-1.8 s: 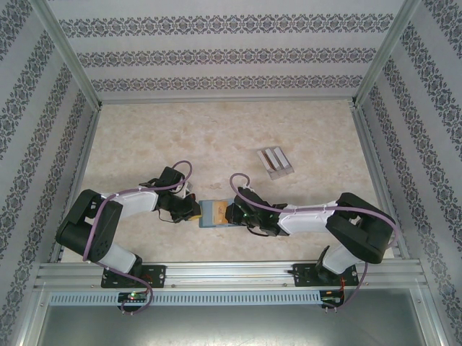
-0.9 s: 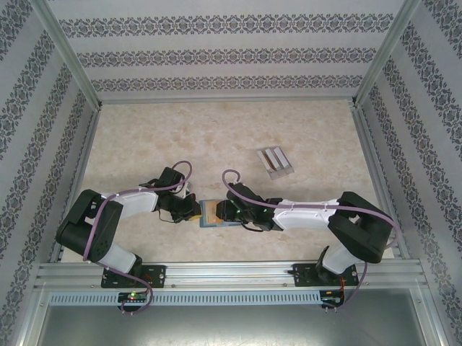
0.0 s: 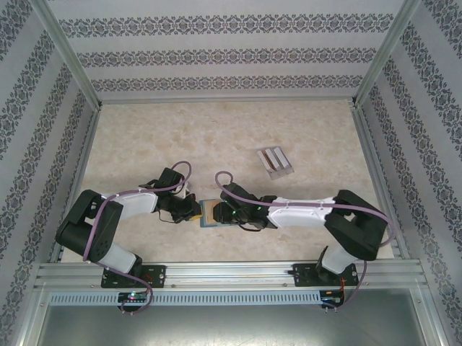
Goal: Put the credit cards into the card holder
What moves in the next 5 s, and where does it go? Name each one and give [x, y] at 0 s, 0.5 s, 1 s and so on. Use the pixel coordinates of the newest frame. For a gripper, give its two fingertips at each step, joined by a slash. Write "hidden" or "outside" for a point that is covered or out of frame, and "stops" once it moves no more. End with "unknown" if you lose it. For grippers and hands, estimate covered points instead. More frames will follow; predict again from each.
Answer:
blue card holder: [223, 213] [224, 212] [224, 212] [225, 211] [226, 210] [227, 210] [229, 209] stops
orange credit card: [214, 212] [214, 212] [214, 212] [215, 212] [216, 211] [217, 210] [217, 210] hidden hidden [222, 208] [222, 208]
robot's left gripper: [202, 215]/[202, 215] [202, 215]/[203, 215] [203, 215]/[203, 215] [204, 215]/[204, 214] [205, 214]/[206, 214] [206, 214]/[206, 214] [205, 213]/[214, 206] [188, 206]/[200, 196] [188, 205]/[202, 199] [189, 207]/[204, 203] [189, 207]/[203, 203]
robot's right gripper: [216, 214]/[222, 214] [230, 219]/[239, 219] [220, 216]/[227, 216] [205, 216]/[210, 216] [228, 206]/[237, 206] [234, 213]/[244, 214] [217, 208]/[225, 208] [214, 202]/[222, 203] [266, 163]/[280, 162] [261, 162]/[276, 157] [267, 160]/[281, 154]

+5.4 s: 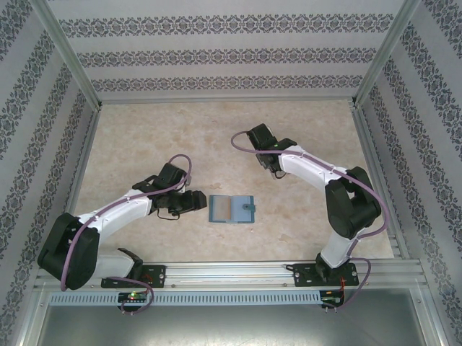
black credit card: hidden hidden hidden hidden [242, 209] [237, 209] [236, 210] [235, 210] [234, 209] [231, 206] [229, 205]
robot's left gripper: [190, 209]/[205, 205] [191, 210]/[205, 207] [192, 212]/[207, 208] [199, 211]/[213, 208] [203, 215]/[212, 213] [204, 215]/[207, 215] [205, 216]/[207, 215] [205, 215]/[207, 215] [206, 215]/[208, 215] [208, 215]/[210, 215] [211, 215]/[213, 215]
robot's right gripper: [273, 156]/[282, 152] [273, 156]/[274, 156] [271, 153]/[271, 153] [263, 178]/[264, 178] [246, 207]/[246, 207] [243, 206]/[243, 206] [244, 207]/[244, 207] [242, 209]/[242, 209] [241, 209]/[242, 209] [238, 207]/[238, 207] [237, 206]/[237, 206]

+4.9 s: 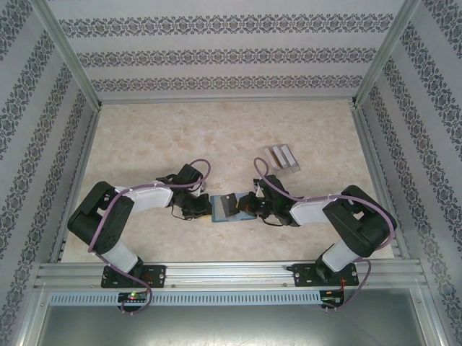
robot's right gripper: [237, 206]/[238, 206] [232, 208]/[234, 208] [236, 206]/[243, 208] [244, 210]/[255, 211] [235, 212]/[244, 212] [232, 203]/[242, 203] [252, 206]/[265, 208] [246, 204]/[256, 206] [249, 202]/[262, 204] [249, 205]/[261, 207] [240, 205]/[249, 206]

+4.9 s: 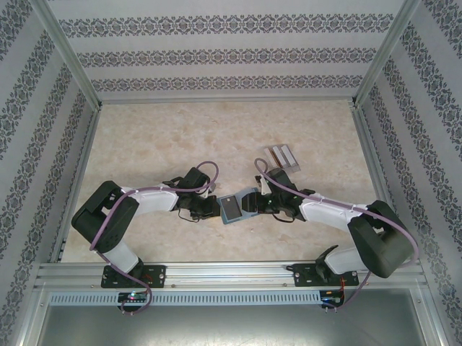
robot's left gripper: [218, 216]/[220, 215] [199, 202]/[202, 200] [192, 202]/[197, 200] [196, 205]/[204, 203] [200, 206]/[209, 204] [203, 207]/[212, 205] [205, 209]/[214, 208] [205, 209]/[214, 207] [203, 203]/[210, 201] [212, 196]/[215, 195] [215, 196]/[218, 194]
robot's right gripper: [242, 205]/[253, 205] [221, 216]/[230, 214] [248, 170]/[260, 169] [267, 156]/[282, 152] [267, 162]/[282, 157] [267, 164]/[282, 158] [254, 203]/[267, 202] [246, 206]/[255, 207] [234, 206]/[242, 206] [228, 210]/[234, 211] [223, 209]/[229, 211]

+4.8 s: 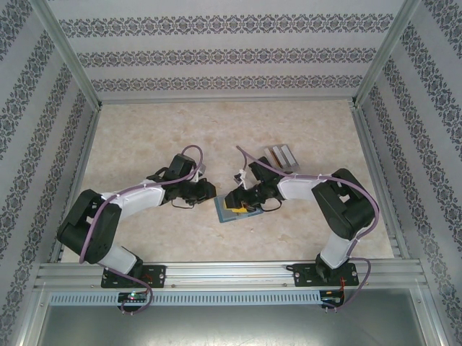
red credit card: hidden hidden hidden hidden hidden hidden [281, 159] [282, 158] [282, 158] hidden [257, 189]
clear slotted card rack: [282, 160] [282, 160] [282, 160] [282, 160] [282, 160] [286, 160] [288, 159] [289, 159] [291, 158] [293, 158] hidden
robot's left gripper: [214, 196]/[217, 195] [221, 197]/[223, 196] [225, 203]/[225, 203] [224, 203]/[224, 203] [225, 205]/[225, 205] [225, 207]/[225, 207] [225, 207]/[226, 207] [227, 207]/[227, 207] [228, 207]/[228, 207] [227, 208]/[227, 208] [224, 210]/[225, 210]
robot's right gripper: [224, 208]/[232, 210] [224, 210]/[228, 211] [224, 208]/[228, 210] [255, 162]/[265, 162] [265, 160]/[280, 155] [278, 158]/[290, 152] [282, 157]/[292, 153] [284, 155]/[291, 152] [285, 153]/[285, 153] [281, 150]/[281, 150] [259, 196]/[259, 196]

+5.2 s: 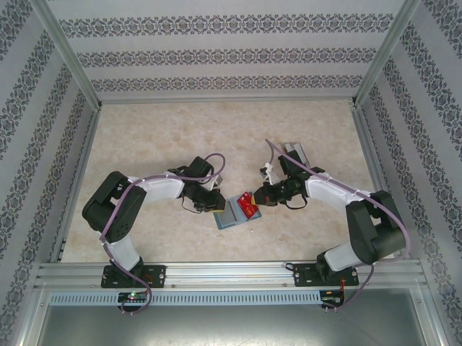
red credit card: [248, 205] [241, 209] [238, 209] [233, 209] [229, 210] [227, 212] [225, 214] stops
robot's left gripper: [222, 210]/[225, 210] [212, 213]/[217, 212] [206, 219]/[209, 219] [207, 218]/[208, 218] [208, 218]/[208, 218] [208, 218]/[208, 218] [209, 218]/[209, 218] [209, 218]/[209, 217] [207, 212]/[210, 211] [201, 214]/[211, 212] [204, 214]/[214, 212]
robot's right gripper: [253, 202]/[253, 202] [246, 206]/[246, 206] [244, 207]/[244, 207] [239, 206]/[240, 206] [232, 209]/[234, 209] [230, 212]/[235, 214] [232, 214]/[233, 215] [227, 214]/[233, 215] [244, 208]/[256, 207] [243, 211]/[260, 204] [258, 207]/[263, 206]

